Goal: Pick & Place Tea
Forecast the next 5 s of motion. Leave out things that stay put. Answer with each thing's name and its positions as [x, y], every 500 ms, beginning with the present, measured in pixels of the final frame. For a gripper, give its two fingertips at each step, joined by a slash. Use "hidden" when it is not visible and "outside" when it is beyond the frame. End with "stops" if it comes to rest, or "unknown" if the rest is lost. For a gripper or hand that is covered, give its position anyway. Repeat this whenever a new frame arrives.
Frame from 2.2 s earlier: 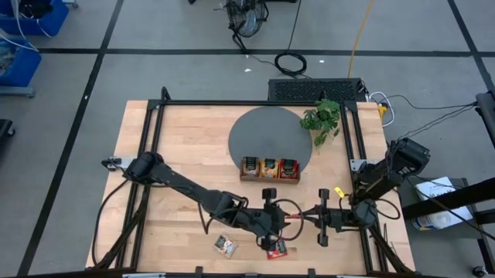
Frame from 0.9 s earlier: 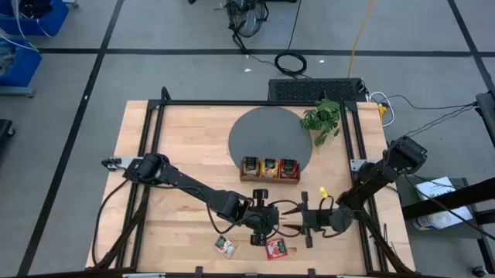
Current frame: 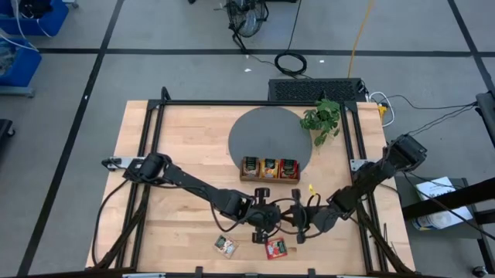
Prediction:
red tea bag: [278, 218] [292, 188] [292, 175] [290, 173] [289, 173] [290, 173] [290, 172] [290, 172] stops
robot's left gripper: [274, 216]/[274, 218] [256, 229]/[254, 237] [254, 227]/[253, 233] [255, 225]/[254, 231] stops
robot's right gripper: [275, 217]/[275, 217] [290, 189]/[290, 189] [288, 171]/[288, 171] [285, 171]/[285, 171] [285, 173]/[285, 172] [285, 175]/[286, 168] [285, 174]/[285, 173] [288, 173]/[288, 173] [285, 175]/[285, 174] [284, 167]/[284, 167] [283, 170]/[283, 170]

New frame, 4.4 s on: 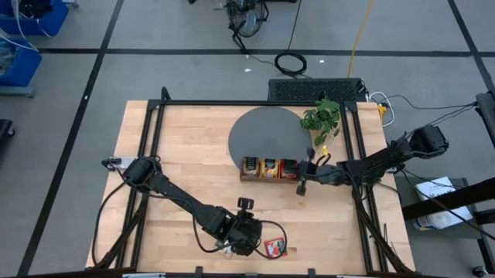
silver tea bag: [226, 246] hidden hidden hidden [230, 239] [236, 232] [239, 232] [240, 233] [242, 234] [243, 234] [247, 231]
robot's left gripper: [255, 220]/[255, 225] [255, 220]/[254, 226] [242, 235]/[241, 241] [221, 244]/[220, 250] [224, 244]/[223, 250] [236, 233]/[235, 239] [224, 237]/[224, 243] [228, 221]/[229, 227] [234, 215]/[235, 220] [230, 239]/[229, 245] [237, 224]/[238, 229]
robot's right gripper: [284, 167]/[284, 167] [284, 168]/[284, 168] [290, 199]/[290, 199] [273, 229]/[273, 229] [266, 234]/[266, 234] [268, 233]/[268, 233] [251, 227]/[251, 227] [248, 230]/[248, 230] [250, 236]/[250, 236] [252, 236]/[252, 236] [253, 238]/[253, 238]

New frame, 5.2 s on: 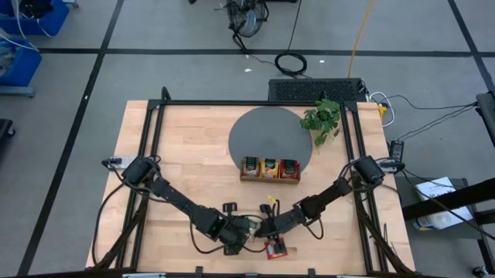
robot's left gripper: [237, 224]/[237, 230] [234, 229]/[234, 235] [236, 224]/[236, 229] [246, 217]/[247, 222] [244, 215]/[245, 221] [244, 215]/[245, 224] [243, 209]/[245, 224] [242, 212]/[245, 225] [245, 218]/[246, 224] [246, 223]/[246, 223] [246, 219]/[246, 219]
robot's right gripper: [253, 236]/[253, 236] [256, 232]/[256, 232] [258, 239]/[258, 239] [256, 238]/[256, 238] [255, 238]/[255, 238] [255, 235]/[255, 235] [256, 234]/[256, 234] [257, 235]/[257, 235] [257, 235]/[257, 235] [254, 236]/[254, 236] [262, 225]/[262, 223]

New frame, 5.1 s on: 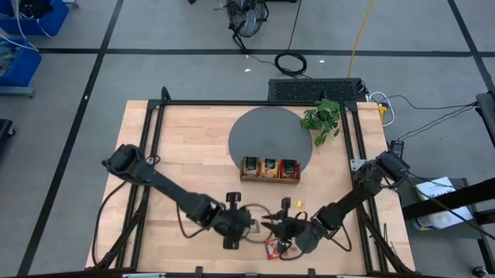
silver tea bag: [251, 226] [246, 227] [244, 224] [245, 220] [252, 217] [260, 215] [261, 215] [260, 214] [255, 207] hidden hidden
robot's left gripper: [246, 220]/[246, 220] [246, 223]/[246, 224] [245, 214]/[245, 214] [247, 215]/[247, 215] [246, 215]/[246, 217] [251, 215]/[252, 229] [257, 210]/[258, 223] [260, 216]/[260, 218] [255, 202]/[255, 202] [253, 178]/[253, 178] [251, 169]/[251, 169]
robot's right gripper: [261, 223]/[261, 219] [251, 228]/[250, 216] [250, 225]/[249, 214] [249, 217]/[249, 211] [254, 215]/[254, 215] [260, 216]/[260, 216] [260, 216]/[260, 216] [260, 215]/[260, 215] [261, 210]/[261, 202] [265, 213]/[265, 204] [269, 210]/[270, 204]

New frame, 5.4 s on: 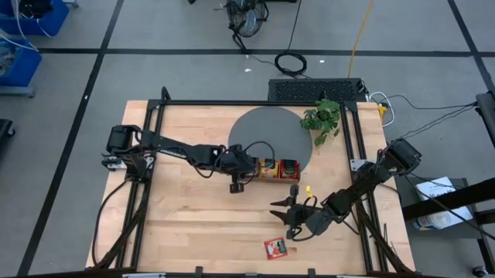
robot's left gripper: [248, 170]/[248, 173] [249, 165]/[250, 175] [253, 160]/[254, 161] [249, 162]/[249, 162] [247, 164]/[247, 164] [256, 173]/[257, 173] [255, 170]/[255, 170] [254, 166]/[254, 167] [255, 205]/[255, 205] [257, 244]/[257, 244] [259, 241]/[259, 242]
robot's right gripper: [269, 210]/[269, 204] [269, 211]/[269, 205] [269, 212]/[269, 206] [269, 212]/[269, 206] [269, 212]/[269, 206] [269, 212]/[269, 206] [268, 212]/[269, 206] [269, 212]/[269, 206] [281, 231]/[281, 228] [289, 274]/[289, 274] [277, 257]/[277, 257]

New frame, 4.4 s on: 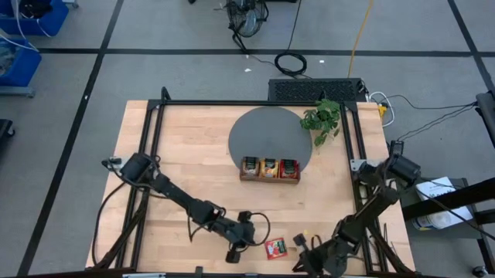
red tea bag: [275, 248] [271, 246] [267, 244] [262, 242] stops
robot's left gripper: [254, 245]/[254, 245] [259, 241]/[259, 242] [258, 240]/[257, 241] [257, 238]/[257, 238] [252, 239]/[252, 240] [254, 233]/[254, 238] [251, 223]/[253, 234] [248, 224]/[252, 235] [251, 231]/[253, 243] [246, 241]/[247, 249] [252, 241]/[252, 244]
robot's right gripper: [293, 273]/[293, 273] [279, 262]/[279, 262] [275, 242]/[275, 242] [274, 240]/[274, 240] [269, 251]/[269, 251] [267, 247]/[267, 247] stops

